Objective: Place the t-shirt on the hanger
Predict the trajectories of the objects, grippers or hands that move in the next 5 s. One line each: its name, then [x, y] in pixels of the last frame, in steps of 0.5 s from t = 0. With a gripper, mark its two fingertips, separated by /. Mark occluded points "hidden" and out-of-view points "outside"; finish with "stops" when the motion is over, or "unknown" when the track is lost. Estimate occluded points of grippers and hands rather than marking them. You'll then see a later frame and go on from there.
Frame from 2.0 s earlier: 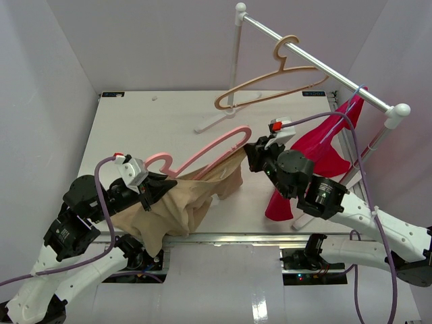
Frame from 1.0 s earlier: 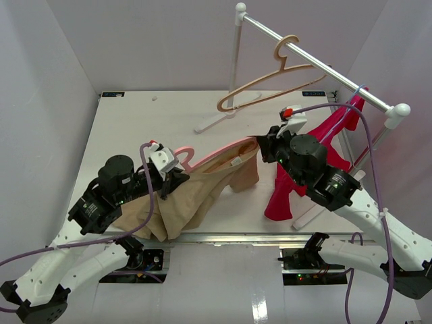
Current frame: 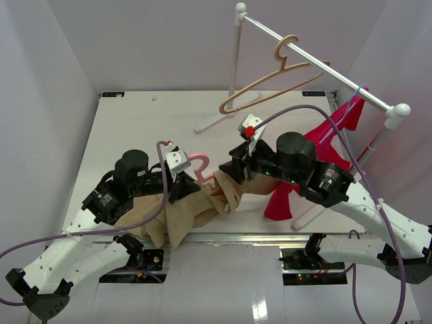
tan t-shirt: [191, 201] [194, 202] [191, 195] [201, 190] [208, 186] [212, 186] [216, 188] [217, 184] [221, 180] [219, 190] [217, 191]
pink hanger: [208, 185] [212, 187] [215, 172] [223, 161] [232, 158] [235, 158] [235, 158] [232, 148] [225, 137] [218, 158] [219, 163]
robot's left gripper: [200, 186]/[200, 186] [205, 191]/[205, 192] [188, 161]/[193, 167] [165, 155]/[179, 167] [161, 162]/[174, 167] [181, 166]/[181, 166] [169, 140]/[169, 140] [163, 131]/[168, 133] [159, 110]/[172, 115] [191, 140]/[197, 152] [205, 154]/[207, 165]
robot's right gripper: [219, 167]/[228, 153] [198, 176]/[203, 159] [198, 155]/[199, 154] [213, 142]/[213, 141] [225, 139]/[225, 138] [230, 140]/[231, 139] [224, 155]/[225, 154] [220, 141]/[221, 140] [214, 111]/[215, 110] [208, 145]/[208, 144] [209, 150]/[210, 149]

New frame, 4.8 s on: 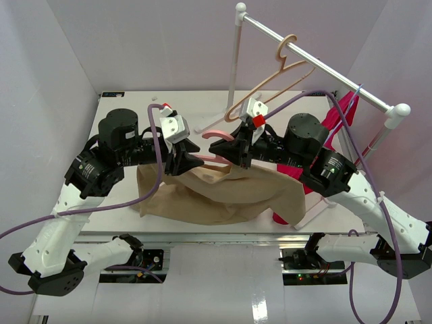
tan t-shirt: [219, 192] [214, 191] [208, 189] [189, 186] [185, 191] [185, 191] [186, 191] [187, 193] [189, 198] [194, 201] [194, 201]
pink hanger: [219, 163] [220, 164] [210, 156] [187, 156] [178, 167] [178, 167] [179, 166] [186, 165] [196, 172] [203, 178] [203, 177]
robot's left gripper: [201, 150]/[204, 162] [212, 167]/[212, 167] [204, 161]/[204, 161] [180, 161]/[180, 161] [170, 171]/[170, 171] [169, 172]/[169, 172] [167, 171]/[167, 171] [175, 167]/[175, 167] [185, 174]/[185, 174] [191, 181]/[191, 181] [192, 180]/[192, 180]
robot's right gripper: [209, 147]/[209, 146] [210, 149]/[211, 148] [233, 139]/[248, 127] [240, 145]/[253, 135] [243, 147]/[256, 136] [239, 147]/[243, 142] [258, 133]/[258, 133] [257, 144]/[270, 131] [249, 162]/[254, 140] [241, 178]/[238, 155] [233, 181]/[233, 178]

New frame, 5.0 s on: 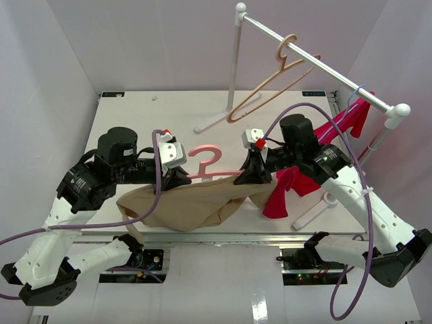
tan t-shirt: [194, 201] [199, 196] [205, 190] [219, 186] [231, 177] [236, 169] [235, 170] stops
pink hanger: [203, 178] [203, 167] [227, 157] [249, 149] [267, 136] [273, 124] [272, 128] [268, 134] [264, 136] stops
beige hanger: [276, 78] [272, 81] [276, 78] [274, 80] [275, 77] [287, 81] [293, 89] [291, 92] [288, 93] [291, 93] [292, 93]
robot's left gripper: [192, 180]/[192, 180] [189, 143]/[197, 157] [176, 124]/[190, 134] [181, 126]/[195, 135] [182, 129]/[197, 137] [181, 128]/[196, 137] [207, 110]/[220, 122] [221, 86]/[230, 101] [237, 104]/[241, 119] [234, 100]/[238, 115] [235, 104]/[238, 120]
robot's right gripper: [233, 181]/[233, 179] [233, 180]/[234, 178] [250, 182]/[251, 181] [266, 188]/[267, 187] [274, 169]/[276, 169] [273, 155]/[275, 155] [273, 159]/[275, 160] [269, 169]/[271, 169] stops

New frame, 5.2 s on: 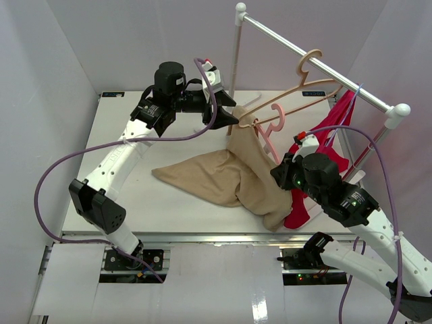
tan t-shirt: [234, 173] [234, 173] [235, 173] [237, 169] [240, 159] [251, 137] [263, 126] [272, 125] [275, 130] [278, 135] [277, 135]
pink hanger: [265, 137] [265, 136] [266, 132] [273, 125] [277, 114] [286, 95] [303, 87] [313, 89] [314, 91] stops
beige hanger: [293, 93] [293, 92] [294, 91] [282, 78] [272, 69] [267, 67] [273, 70] [277, 74] [278, 74] [274, 76] [275, 77]
robot's left gripper: [236, 105]/[239, 121] [244, 111]/[246, 121] [245, 111]/[245, 111] [239, 106]/[239, 106] [236, 101]/[236, 101] [234, 102]/[234, 102] [235, 105]/[235, 105] [238, 107]/[238, 107] [237, 108]/[238, 109] [226, 101]/[241, 116] [197, 107]/[217, 120]
robot's right gripper: [272, 171]/[274, 170] [271, 170]/[273, 170] [271, 164]/[273, 164] [274, 157]/[276, 157] [274, 144]/[276, 145] [280, 125]/[283, 126] [291, 117]/[294, 118] [295, 120]/[297, 121] [290, 116]/[304, 124] [292, 111]/[319, 121] [275, 115]/[304, 113]

